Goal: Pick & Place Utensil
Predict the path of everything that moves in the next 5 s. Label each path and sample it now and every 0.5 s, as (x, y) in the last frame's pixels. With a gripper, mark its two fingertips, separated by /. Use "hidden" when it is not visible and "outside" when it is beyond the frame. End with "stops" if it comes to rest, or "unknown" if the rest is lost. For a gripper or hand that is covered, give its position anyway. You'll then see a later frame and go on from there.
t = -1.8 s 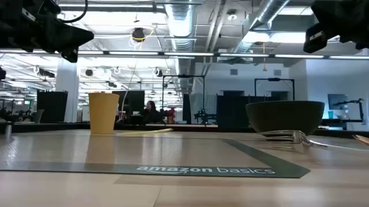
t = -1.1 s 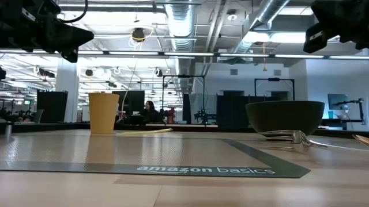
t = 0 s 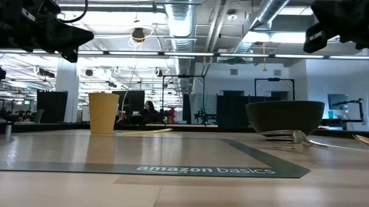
robot's left gripper: (92, 37)/(91, 36) (92, 37)/(91, 36) (92, 37)/(92, 36) (92, 37)/(92, 36) (92, 37)/(91, 36) (92, 37)/(91, 36) (92, 37)/(91, 36) (93, 32)/(92, 31) (93, 32)/(92, 31) (93, 29)/(92, 28) (98, 19)/(96, 15)
robot's right gripper: (312, 6)/(312, 6) (312, 6)/(312, 6) (312, 6)/(312, 6) (312, 6)/(312, 6) (312, 6)/(312, 6) (312, 6)/(312, 6) (312, 6)/(312, 6) (312, 6)/(312, 6) (312, 6)/(312, 6) (312, 5)/(312, 5) outside

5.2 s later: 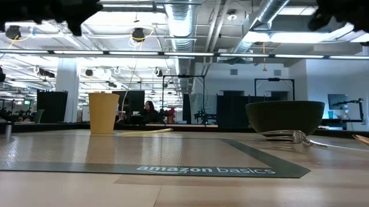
dark green bowl: (285, 118) (285, 118) (285, 118) (285, 118) (276, 116) (222, 87) (156, 51) (101, 63) (82, 90) (79, 98) (72, 99)
robot's left gripper: (104, 6)/outside outside (133, 10)/(131, 5) (133, 10)/(131, 4) (133, 11)/(131, 5) (133, 11)/(131, 5) outside outside outside stops
robot's right gripper: outside (276, 5)/(270, 16) (266, 76)/(265, 82) (268, 102)/(267, 105) (274, 121)/(273, 121) outside outside (74, 43)/(74, 43) (78, 95)/(78, 95) (82, 96)/(82, 96) (68, 68)/(71, 72)

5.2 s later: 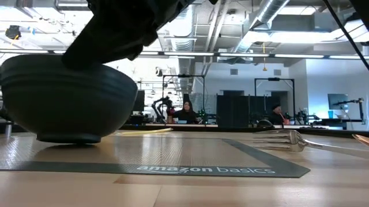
dark green bowl: (69, 98) (66, 101) (64, 104) (62, 108) stops
red-handled silver fork: (326, 146) (326, 146) (326, 146) (326, 146) (326, 146) (321, 146) (318, 146) (318, 146) (318, 147) (316, 147) (297, 89)
robot's left gripper: outside outside outside outside (133, 4)/outside (132, 16)/(130, 10) (125, 29)/(121, 23) (125, 29)/(121, 23) (125, 29)/(121, 22) (126, 27)/(122, 21) (127, 25)/(123, 19)
robot's right gripper: (66, 58)/(70, 65) outside outside (309, 31)/(303, 50) (327, 122)/(327, 130) (304, 139)/(308, 145) (309, 126)/(314, 133) (286, 123)/(294, 128) (292, 141)/(300, 145) (292, 161)/(301, 163) (284, 128)/(286, 129)

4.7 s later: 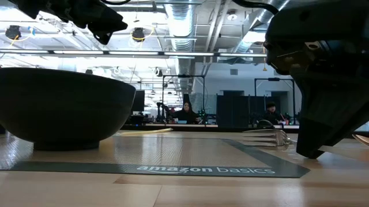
dark green bowl: (62, 108) (62, 108) (60, 104) (57, 101) (57, 101) (59, 106) stops
red-handled silver fork: (316, 147) (284, 51) (226, 46) (168, 41) (138, 48) (143, 56) (147, 53) (138, 45) (138, 53) (133, 52) (119, 56)
robot's left gripper: (126, 27)/(122, 20) (129, 19)/(125, 13) (67, 52)/(64, 50) (52, 85)/(51, 85) (56, 93)/(56, 93) (58, 90)/(58, 90) (59, 89)/(59, 89) (65, 81)/(64, 81) (65, 81)/(65, 81) (74, 66)/(74, 66) (70, 66)/(70, 66)
robot's right gripper: (292, 160)/(297, 161) (252, 64)/(252, 65) (158, 19)/(158, 19) (118, 9)/(118, 9) (118, 62)/(118, 63) (120, 60)/(123, 65) (128, 65)/(129, 67) (124, 57)/(125, 59) (118, 63)/(124, 69) (119, 60)/(121, 62) (110, 49)/(115, 56)

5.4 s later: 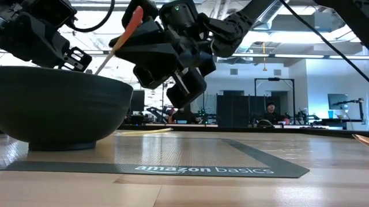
red-handled silver fork: (106, 62) (110, 71) (114, 80) (118, 89) stops
green-handled copper utensil: (364, 140) (364, 140) (364, 140) (364, 140) (364, 140) (364, 140) (364, 140) (363, 141) (310, 62) (219, 15) (106, 5)
robot's left gripper: (59, 63)/(59, 63) (59, 63)/(59, 62) (58, 85)/(57, 85) (60, 83)/(59, 83) (82, 22)/(81, 21) (113, 17)/(109, 12) (124, 10)/(120, 5) outside outside (68, 38)/(67, 37) (62, 63)/(62, 63)
robot's right gripper: (111, 42)/(115, 50) (117, 58)/(121, 65) (114, 51)/(117, 58) outside (241, 40)/(243, 44) outside outside outside (324, 65)/(325, 65) (197, 8)/(197, 8) outside

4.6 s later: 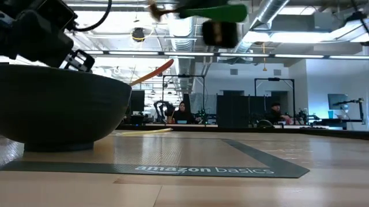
dark green bowl: (56, 107) (56, 107) (60, 101) (65, 96) (73, 101) (90, 109) (106, 108) (111, 110) stops
red-handled silver fork: (118, 89) (118, 89) hidden hidden hidden (32, 133) stops
green-handled copper utensil: (197, 12) (84, 3) (72, 8) (61, 13) (68, 24) (100, 43) (127, 67) (138, 79) (139, 85) (140, 88) (140, 88)
robot's left gripper: (66, 48)/(66, 48) (61, 64)/(61, 64) (58, 94)/(58, 94) (59, 92)/(59, 92) (63, 83)/(63, 83) (69, 64)/(69, 64) (70, 64)/(69, 64) (70, 64)/(70, 64) (71, 65)/(71, 64) (98, 76)/(93, 71) (69, 101)/(70, 96)
robot's right gripper: (181, 12)/(181, 12) outside (77, 18)/(78, 18) outside (59, 7)/(60, 8) (104, 47)/(104, 47) (132, 76)/(133, 77) (130, 78)/(135, 83) (121, 70)/(123, 74) (167, 24)/(167, 24) (182, 42)/(182, 42)

